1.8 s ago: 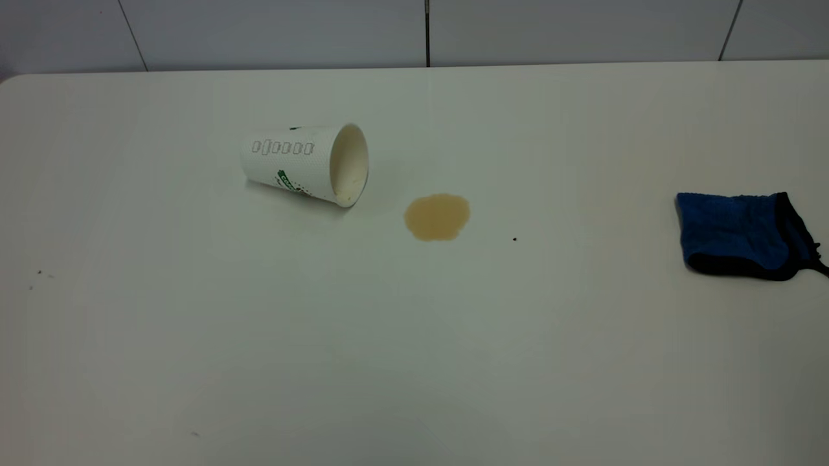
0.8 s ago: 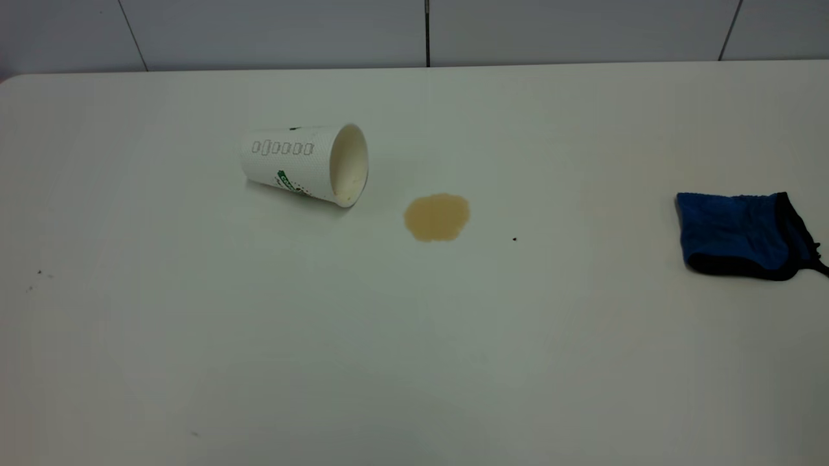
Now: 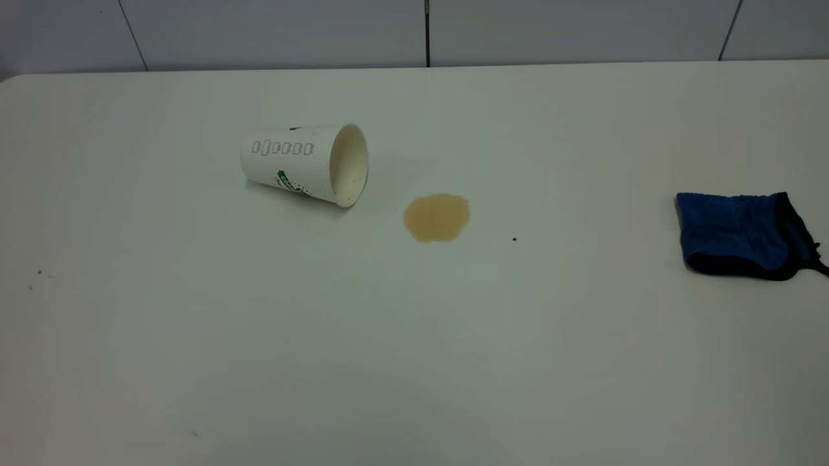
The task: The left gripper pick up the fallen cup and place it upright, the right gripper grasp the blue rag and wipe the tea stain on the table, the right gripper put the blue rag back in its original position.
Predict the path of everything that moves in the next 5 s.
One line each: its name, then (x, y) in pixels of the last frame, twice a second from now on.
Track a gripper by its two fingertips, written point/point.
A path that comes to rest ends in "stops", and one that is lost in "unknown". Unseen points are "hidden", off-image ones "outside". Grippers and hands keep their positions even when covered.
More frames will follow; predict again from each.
white paper cup: (306, 163) (306, 163) (306, 163) (306, 163) (306, 163) (304, 162) (299, 160) (284, 154) (319, 96) (302, 49) (306, 87)
robot's left gripper: outside outside outside outside/(91, 16) (233, 79)/(292, 123) (295, 125)/(341, 165) (316, 122)/(353, 160) (296, 113)/(308, 127) (306, 44)/(307, 44) outside (275, 45)/(276, 45)

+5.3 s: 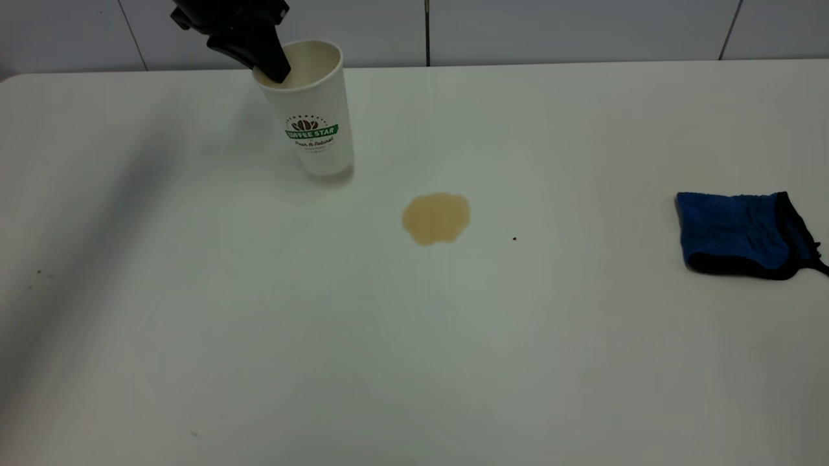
white paper cup: (308, 107) (309, 116) (309, 124) stops
robot's left gripper: (281, 72)/(283, 72) (283, 86)/(290, 87) (277, 90)/(301, 93) outside outside outside outside outside outside outside outside

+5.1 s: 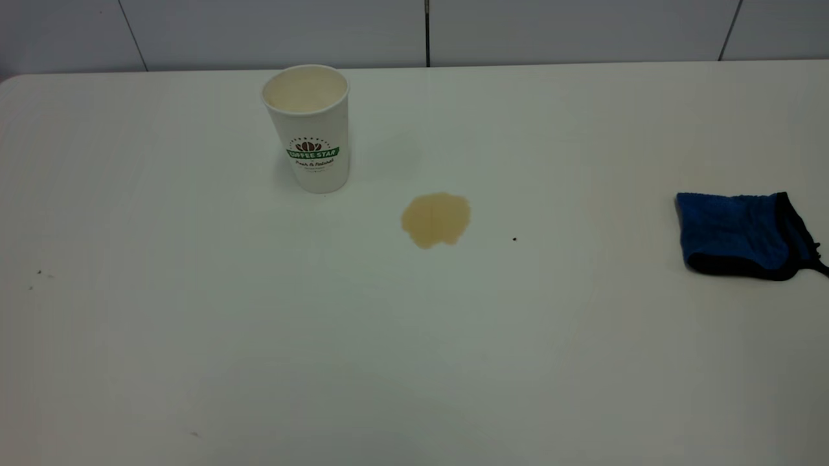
blue rag: (745, 236) (745, 236) (745, 236) (745, 236) (745, 236) (745, 236) (745, 236) (739, 235) (667, 233) (473, 242) (433, 225)
robot's right gripper: outside outside outside outside (805, 88)/outside (708, 170)/(782, 168) (690, 203)/(755, 202) (709, 217)/(746, 219) (651, 218)/(657, 218) (458, 220)/(464, 218) (417, 212)/(423, 210)

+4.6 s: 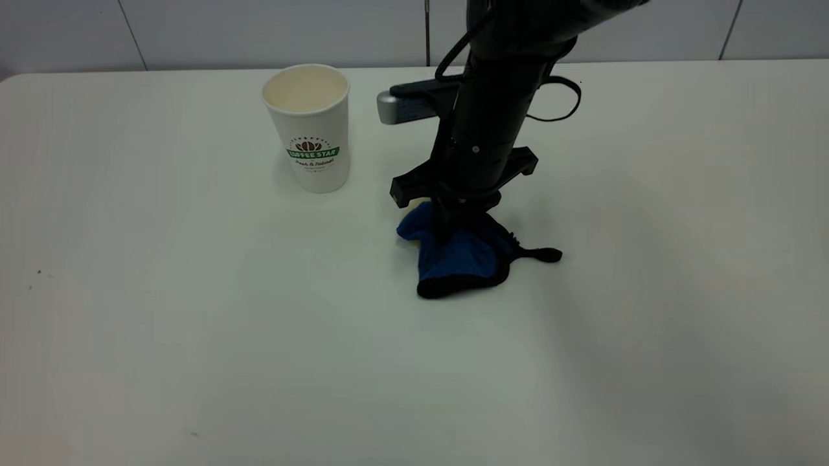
blue rag: (460, 250) (427, 214) (512, 170) (453, 222) (411, 221) (558, 169) (613, 176) (668, 183) (688, 185) stops
robot's right gripper: (444, 227)/(450, 225) (409, 199)/(414, 197) (498, 161)/(504, 161) (438, 214)/(444, 212) (397, 207)/(403, 205) (552, 161)/(558, 160) (666, 168)/(674, 169) (670, 130)/(734, 127) (743, 13)/(827, 21) outside outside

